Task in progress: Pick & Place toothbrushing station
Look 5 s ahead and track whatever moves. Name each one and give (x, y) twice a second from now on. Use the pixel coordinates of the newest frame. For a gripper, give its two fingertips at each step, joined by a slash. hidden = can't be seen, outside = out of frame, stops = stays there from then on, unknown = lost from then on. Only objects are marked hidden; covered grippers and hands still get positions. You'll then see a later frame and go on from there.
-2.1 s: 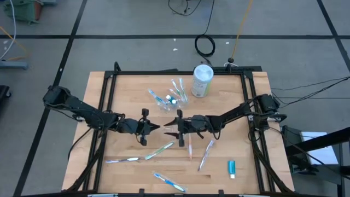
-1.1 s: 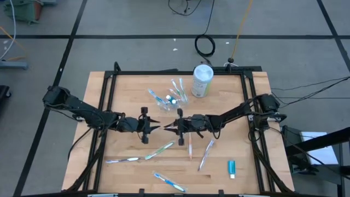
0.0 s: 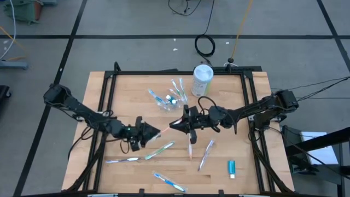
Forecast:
pink wrapped toothbrush: (165, 130) (166, 131) (168, 130) (170, 127) (169, 129) (170, 129) (169, 129) (169, 129) (166, 131) (163, 126) (162, 114)
robot's left gripper: (160, 132)/(161, 136) (158, 136)/(159, 140) (158, 141)/(159, 144) (158, 138)/(159, 142) (162, 132)/(162, 135) (161, 137)/(161, 139) (161, 137)/(161, 139) (161, 137)/(161, 139) (161, 137)/(161, 139) (162, 132)/(163, 134) (165, 117)/(165, 118)
robot's right gripper: (170, 124)/(170, 123) (171, 124)/(171, 123) (175, 122)/(175, 121) (176, 122)/(176, 121) (176, 123)/(176, 122) (176, 123)/(176, 122) (176, 124)/(175, 122) (176, 124)/(175, 122) (176, 127)/(174, 122) (176, 124)/(175, 117) (175, 124)/(174, 117)

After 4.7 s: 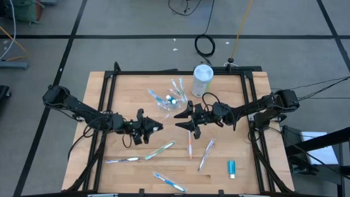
pink wrapped toothbrush: (162, 122) (162, 109) (161, 101) stops
robot's left gripper: (163, 126)/(163, 129) (165, 110)/(165, 111) (163, 94)/(163, 95) (160, 91)/(162, 93) (158, 93)/(160, 95) (157, 92)/(161, 98) (149, 94)/(152, 102) stops
robot's right gripper: (175, 123)/(174, 116) (175, 123)/(174, 117) (175, 123)/(174, 117) (175, 123)/(174, 117) (175, 124)/(174, 117) (175, 126)/(174, 119) (177, 130)/(176, 123) (192, 152)/(193, 148) (198, 150)/(203, 150) (206, 146)/(211, 146) (208, 146)/(214, 146)

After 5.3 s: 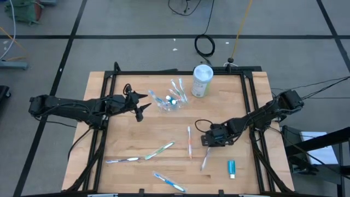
purple wrapped toothbrush: (207, 155) (211, 152) (201, 130) (192, 116) (183, 103) (179, 97) stops
robot's right gripper: (210, 144)/(215, 144) (207, 140)/(207, 140) (195, 122)/(195, 122) (184, 91)/(185, 91) (181, 87)/(182, 86) (181, 89)/(181, 89) (181, 90)/(182, 90) (180, 92)/(183, 89) (181, 97)/(185, 93) (193, 113)/(195, 107) (201, 144)/(202, 139)

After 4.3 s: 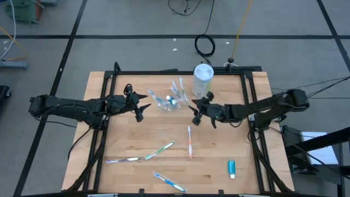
teal toothpaste tube: (232, 169) (232, 169) (232, 169) (232, 169) (232, 167) (231, 164) (228, 159) (214, 147) (194, 131) (189, 120) (188, 118)
robot's left gripper: (148, 96)/(151, 104) (148, 96)/(151, 104) (148, 96)/(151, 104) (148, 97)/(151, 104) (147, 97)/(150, 105) (147, 97)/(150, 105) (147, 97)/(150, 105) (148, 98)/(151, 106) (152, 106)/(152, 115) (167, 111)/(166, 121) (177, 116)/(175, 125)
robot's right gripper: (188, 105)/(191, 100) (195, 129)/(196, 124) (219, 160)/(223, 159) (232, 173)/(237, 173) (231, 182)/(236, 182) (233, 176)/(238, 175) (231, 166)/(235, 166) (214, 157)/(217, 156) (192, 137)/(193, 135) (186, 124)/(186, 121) (185, 122)/(186, 119)

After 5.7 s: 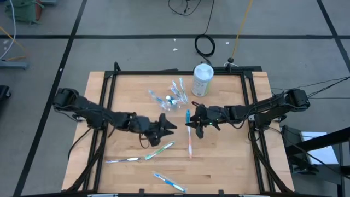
teal toothpaste tube: (188, 118) (189, 119) (189, 119) (189, 121) (188, 124) (187, 123) (186, 122) (185, 121) (184, 120) (183, 118) (175, 110)
robot's left gripper: (177, 128)/(174, 133) (187, 123)/(181, 122) (190, 121)/(184, 119) (191, 124)/(186, 121) (192, 124)/(186, 121) (192, 124)/(188, 121) (191, 123)/(188, 121) (190, 121)/(187, 120) (190, 121)/(187, 119) (189, 119)/(187, 118) (184, 108)/(182, 109)
robot's right gripper: (185, 124)/(186, 121) (186, 124)/(187, 121) (187, 124)/(188, 122) (187, 128)/(187, 125) (187, 132)/(187, 129) (187, 132)/(187, 129) (187, 131)/(187, 128) (186, 130)/(186, 126) (185, 129)/(186, 124) (188, 126)/(188, 122) (192, 126)/(192, 121)

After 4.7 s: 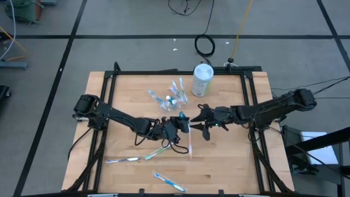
teal toothpaste tube: (183, 118) (171, 105) (161, 97) (161, 107) (162, 118) (163, 117) (163, 117) (163, 116) (167, 113) (171, 109) (175, 106)
robot's left gripper: (189, 118)/(186, 117) (178, 102)/(177, 105) (160, 92)/(161, 96) (165, 107)/(165, 112) (165, 116)/(166, 120) (166, 115)/(167, 119) (166, 115)/(167, 119) (166, 115)/(167, 119) (166, 113)/(166, 122) (163, 115)/(163, 125) (170, 111)/(171, 120)
robot's right gripper: (190, 126)/(191, 122) (192, 126)/(193, 121) (190, 121)/(190, 116) (179, 117)/(179, 111) (169, 124)/(169, 113) (165, 122)/(165, 112) (165, 119)/(165, 113) (165, 118)/(165, 114) (167, 120)/(167, 116) (172, 117)/(173, 113) (175, 109)/(176, 106)

